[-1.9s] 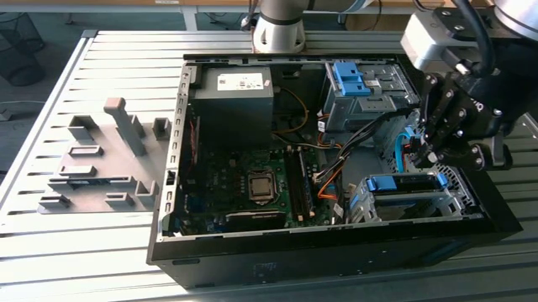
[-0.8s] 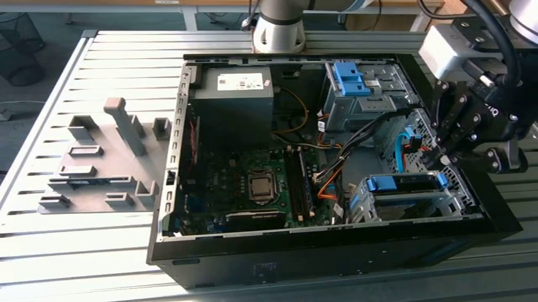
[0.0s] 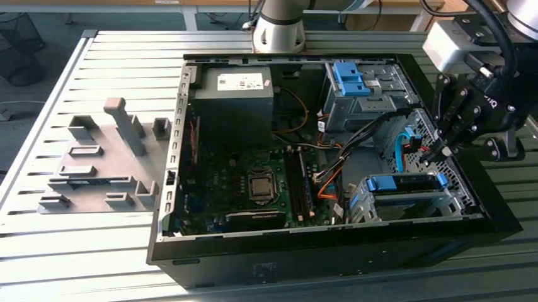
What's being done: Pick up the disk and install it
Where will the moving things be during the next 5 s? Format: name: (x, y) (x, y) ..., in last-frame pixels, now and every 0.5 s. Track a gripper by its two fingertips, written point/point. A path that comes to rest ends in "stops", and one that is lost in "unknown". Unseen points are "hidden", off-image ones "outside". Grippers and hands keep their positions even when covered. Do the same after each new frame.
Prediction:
gripper: (438, 155)/(438, 155) (436, 151)/(436, 151) (436, 151)/(436, 151) (432, 147)/(437, 155) (428, 143)/(434, 152) (427, 144)/(434, 156) (426, 148)/(433, 159) (426, 150)/(431, 158) (427, 152)/(429, 156) (422, 153)/(424, 157) (422, 155)/(424, 159)

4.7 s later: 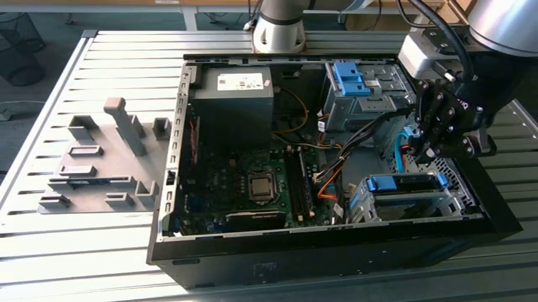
gripper: (422, 154)/(424, 158) (422, 156)/(424, 160) (422, 160)/(424, 164) (420, 164)/(422, 168) (420, 167)/(422, 170) stops

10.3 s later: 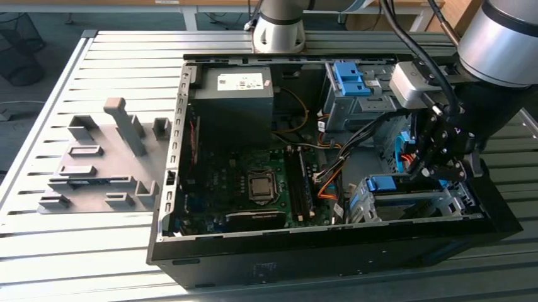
gripper: (418, 172)/(421, 176) (418, 169)/(423, 177) (422, 165)/(426, 173) (424, 169)/(424, 169) (424, 169)/(424, 169) (424, 169)/(424, 169) (424, 169)/(424, 169) (409, 170)/(410, 170) (410, 169)/(410, 170) (414, 164)/(414, 164) (420, 156)/(420, 157)

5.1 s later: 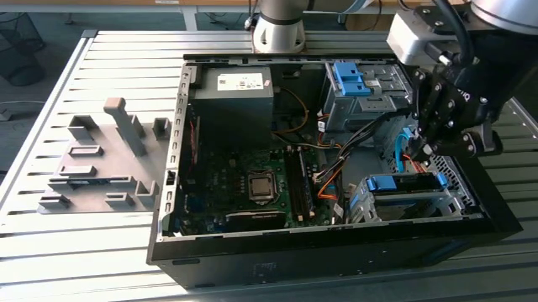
gripper: (421, 155)/(421, 156) (419, 147)/(419, 147) (418, 138)/(418, 138) (417, 135)/(417, 136) (416, 133)/(419, 137) (416, 133)/(419, 137) (416, 133)/(419, 138) (415, 132)/(420, 140) (415, 133)/(420, 141) (413, 137)/(418, 146) (413, 142)/(417, 150)

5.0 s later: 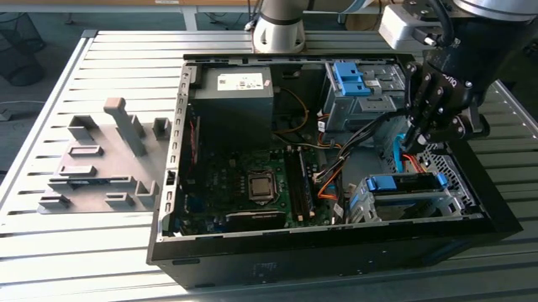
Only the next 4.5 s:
gripper: (413, 142)/(417, 150) (414, 146)/(416, 149) (414, 148)/(416, 151) (413, 151)/(415, 154) (413, 154)/(415, 158) (414, 158)/(416, 161) (414, 159)/(416, 162) (414, 159)/(416, 163) (413, 162)/(415, 166) (413, 166)/(415, 170)

